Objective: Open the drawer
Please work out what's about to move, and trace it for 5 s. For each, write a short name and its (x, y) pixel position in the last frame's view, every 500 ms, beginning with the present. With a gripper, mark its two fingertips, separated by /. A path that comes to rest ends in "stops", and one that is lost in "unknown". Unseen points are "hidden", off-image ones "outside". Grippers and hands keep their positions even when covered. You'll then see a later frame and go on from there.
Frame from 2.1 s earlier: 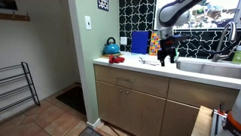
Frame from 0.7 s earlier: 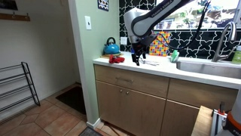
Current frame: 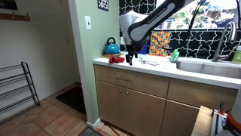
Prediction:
wooden cutlery drawer: (130, 80) (130, 80) (130, 80) (130, 80) (130, 80) (130, 80) (130, 80) (130, 81) (129, 82) (127, 85) (123, 90)
gripper: (136, 58)/(131, 65) (135, 63)/(130, 70) (131, 71)/(126, 78) (128, 75)/(124, 83) (127, 76)/(123, 83) (126, 78)/(122, 84) (125, 79)/(123, 82) (124, 80)/(123, 81) (122, 81)/(122, 82) (119, 84)/(119, 85) (107, 87)/(106, 90)

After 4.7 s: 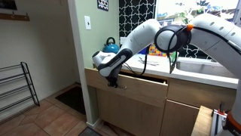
wooden cutlery drawer: (126, 87) (121, 92) (118, 95) (118, 96) (117, 96) (117, 96) (116, 97) (113, 100) (110, 104) stops
gripper: (117, 85)/(116, 87) (102, 83)/(100, 88) (100, 72)/(95, 80) (101, 69)/(98, 75) (98, 78)/(97, 79) (94, 84)/(94, 84) (93, 85)/(93, 85) (87, 88)/(87, 88) (81, 94)/(81, 94) (77, 101)/(77, 101) (75, 90)/(75, 90)

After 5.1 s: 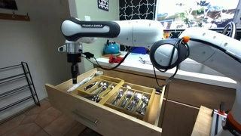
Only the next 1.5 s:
gripper: (75, 84)/(75, 84) (88, 64)/(86, 67) (99, 59)/(93, 62) (99, 55)/(94, 58)

